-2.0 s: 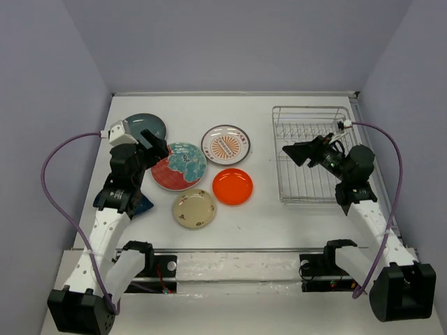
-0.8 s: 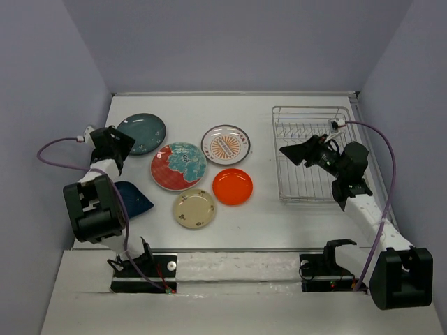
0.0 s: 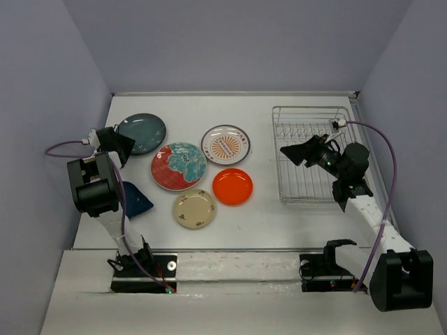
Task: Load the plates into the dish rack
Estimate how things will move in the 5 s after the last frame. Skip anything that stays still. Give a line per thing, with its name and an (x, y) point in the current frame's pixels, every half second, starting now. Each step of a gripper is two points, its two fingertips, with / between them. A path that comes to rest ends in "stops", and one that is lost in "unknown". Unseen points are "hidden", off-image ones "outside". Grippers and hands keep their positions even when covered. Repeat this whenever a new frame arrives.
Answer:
dark teal plate: (141, 134) (146, 126) (148, 121) (184, 122) (202, 138) (214, 152) (280, 123) (343, 107) (350, 115) (348, 121) (347, 128)
robot's left gripper: (127, 152)/(132, 140) (131, 137)/(131, 137) (131, 132)/(131, 132) (155, 124)/(155, 124) (174, 144)/(174, 144) (178, 155)/(184, 152) (197, 163)/(209, 173) (191, 175)/(206, 190) (193, 179)/(207, 195) stops
robot's right gripper: (280, 148)/(288, 146) (280, 148)/(288, 147) (248, 144)/(258, 139) (220, 135)/(231, 131) (222, 135)/(234, 133) (228, 144)/(228, 144) (312, 112)/(313, 112) (363, 106)/(364, 106) (368, 108)/(368, 108) (371, 109)/(371, 109) (372, 116)/(372, 116)

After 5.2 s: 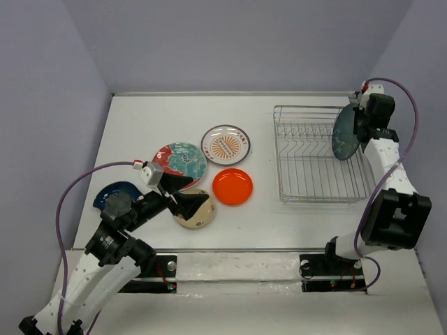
red plate with teal flower: (179, 166) (179, 166) (179, 166) (179, 166) (179, 166) (180, 165) (178, 165) (179, 167) (195, 170) (212, 177) (249, 150)
white plate with orange sunburst: (226, 145) (226, 145) (226, 145) (226, 145) (226, 145) (227, 144) (231, 142) stops
robot's left gripper: (193, 178)/(208, 194) (184, 173)/(203, 182) (172, 167)/(195, 168) (157, 184)/(173, 172) (149, 181)/(161, 167) (155, 177)/(162, 167) (157, 165)/(157, 165) (150, 173)/(150, 173) (168, 168)/(168, 168) (184, 168)/(184, 168) (173, 154)/(189, 158)
robot's right gripper: (365, 124)/(366, 124) (353, 117)/(377, 123) (334, 104)/(353, 116) (279, 146)/(295, 148) (276, 146)/(289, 146) (273, 149)/(285, 150) (272, 149)/(283, 150) (240, 159)/(252, 156) (220, 156)/(234, 153) (222, 167)/(225, 166) (243, 157)/(243, 156)

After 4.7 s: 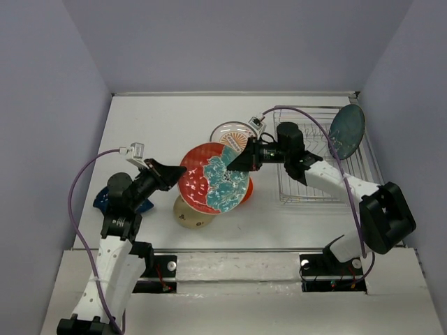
red plate with teal flower: (214, 178) (273, 131) (323, 111) (345, 114) (341, 126) (337, 131) stops
robot's left gripper: (184, 166)/(185, 166) (171, 159)/(189, 164) (176, 168)/(194, 176) (177, 171)/(196, 181) (177, 172)/(196, 181) (177, 172)/(195, 181) (175, 171)/(194, 180) (150, 163)/(173, 163) (114, 152)/(139, 149) (118, 157)/(143, 155) (123, 159)/(148, 157)
robot's right gripper: (227, 168)/(227, 168) (282, 127)/(282, 127) (350, 108)/(352, 109) (361, 108)/(362, 107) (354, 119)/(356, 119) (342, 121)/(361, 121) (341, 97)/(364, 102) (225, 127)/(239, 125) (151, 186)/(163, 181) (134, 201)/(146, 196) (137, 206)/(142, 203)

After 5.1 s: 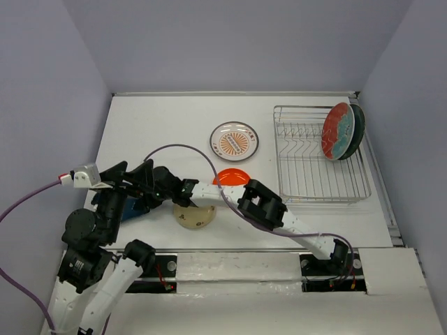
dark blue leaf-shaped dish: (120, 202) (119, 211) (152, 160) (275, 98) (340, 107) (332, 122) (324, 129) (322, 132) (316, 135) stops
robot's left gripper: (126, 160)/(151, 158) (126, 163)/(150, 161) (127, 163)/(151, 162) (159, 169)/(181, 172) (165, 170)/(186, 176) (166, 171)/(186, 179) (166, 171)/(186, 178) (167, 171)/(188, 178) (173, 171)/(195, 176) (191, 169)/(211, 169) (199, 147)/(218, 143)
robot's right gripper: (135, 209)/(141, 206) (140, 207)/(140, 207) (172, 162)/(173, 162) (290, 110)/(290, 110) (348, 113)/(348, 113) (342, 122)/(343, 122) (335, 129)/(335, 129) (331, 139)/(334, 139) (321, 138)/(339, 141) (300, 129)/(321, 133) (280, 149)/(294, 149)

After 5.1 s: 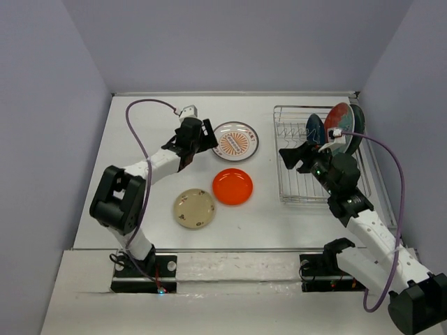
white plate with orange sunburst: (234, 141) (232, 141) (224, 144) (226, 162) (240, 164) (299, 114) (309, 115) (308, 128) (307, 132) stops
robot's left gripper: (197, 142)/(215, 137) (210, 142)/(218, 140) (200, 142)/(200, 142) (198, 161)/(198, 161) (195, 162)/(208, 164) (176, 164)/(195, 170) (175, 167)/(195, 174) (175, 167)/(195, 174) (175, 167)/(195, 174) (171, 167)/(192, 171) (171, 167)/(192, 171)
robot's right gripper: (279, 149)/(293, 149) (278, 148)/(291, 148) (264, 156)/(278, 155) (248, 159)/(259, 156) (249, 159)/(249, 159) (321, 103)/(321, 104) (332, 112)/(332, 112) (323, 122)/(323, 122) (308, 125)/(327, 125) (242, 149)/(251, 147) (232, 169)/(244, 164)

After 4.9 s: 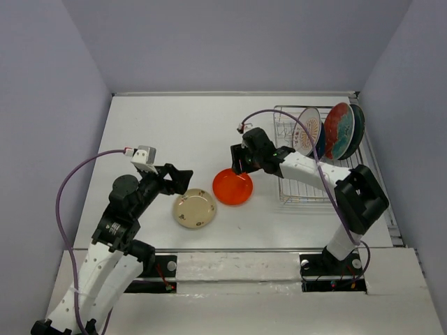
small orange plate: (233, 186) (233, 186) (232, 188) (237, 179) (265, 122) hidden (302, 128) (296, 137) stops
robot's left gripper: (171, 167)/(192, 171) (171, 167)/(192, 171) (171, 167)/(192, 171) (170, 167)/(191, 170) (170, 167)/(191, 171) (170, 167)/(191, 171) (170, 166)/(191, 171) (170, 166)/(191, 171) (163, 165)/(184, 167) stops
robot's right gripper: (232, 169)/(243, 166) (242, 177)/(253, 171) (245, 179)/(246, 178) (249, 167)/(250, 167) (286, 116)/(286, 116) (323, 111)/(323, 111) (316, 121)/(316, 121) (300, 122)/(315, 121) (217, 164)/(229, 157) (207, 200)/(214, 196) (209, 190)/(209, 190)

